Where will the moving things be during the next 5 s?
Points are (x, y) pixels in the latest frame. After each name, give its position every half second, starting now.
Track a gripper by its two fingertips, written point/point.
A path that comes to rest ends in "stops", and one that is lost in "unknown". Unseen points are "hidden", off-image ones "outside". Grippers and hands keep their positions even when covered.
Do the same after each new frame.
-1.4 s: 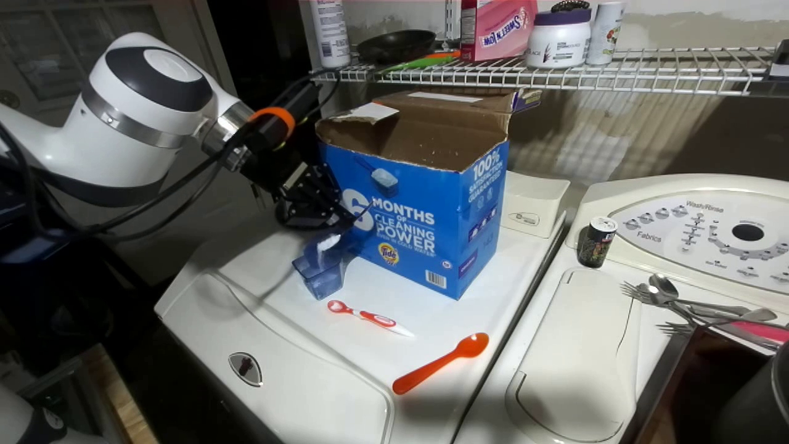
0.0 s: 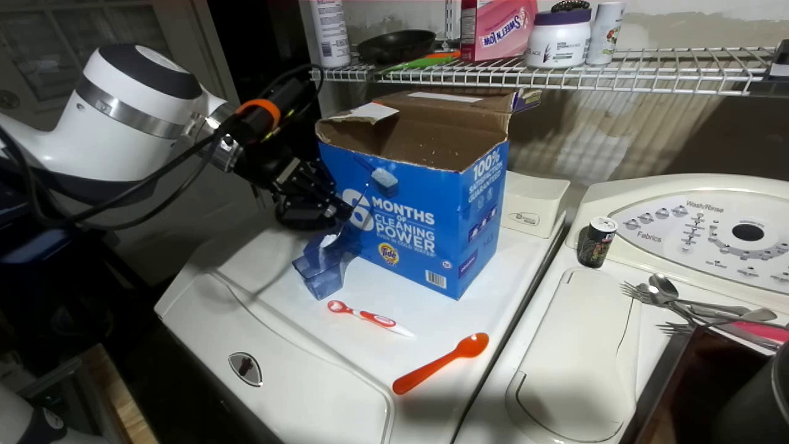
metal spoon with dark blue handle: (345, 215) (344, 212) (343, 210) (341, 209) (340, 208) (339, 207) (339, 207) (341, 208) (346, 215) (354, 224) (359, 237)
gripper: (350, 213)/(349, 216) (347, 214)/(346, 217) (347, 209)/(346, 212) (345, 206)/(344, 209) (343, 206)/(342, 209) (342, 204)/(341, 207) (342, 204)/(341, 207) (344, 205)/(342, 208) (350, 211)/(348, 215) (357, 224)/(355, 228) (371, 234)/(369, 238)

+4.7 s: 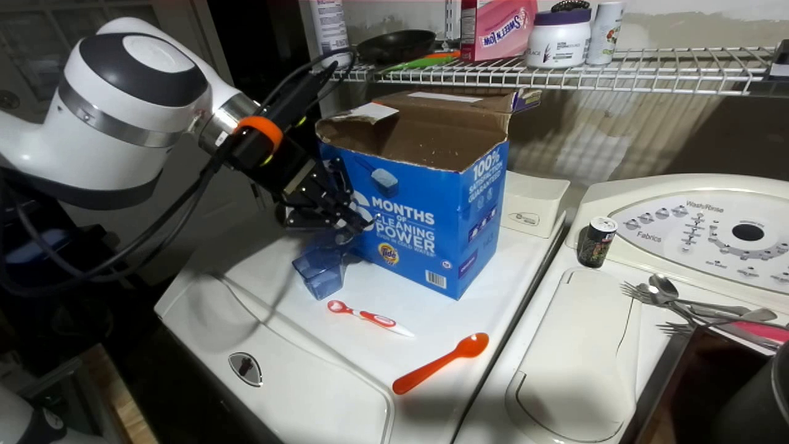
metal spoon with dark blue handle: (357, 227) (361, 242) (370, 261) (375, 272) (385, 265) (389, 277) (390, 296) (393, 303) (399, 309) stops
gripper: (363, 226)/(361, 229) (374, 240)/(372, 244) (380, 263)/(377, 267) (382, 272)/(380, 276) (393, 270)/(391, 273) (396, 276)/(394, 279) (394, 294)/(392, 297) (396, 300)/(394, 303) (400, 297)/(393, 310) (409, 282)/(389, 317) (415, 251)/(389, 295)

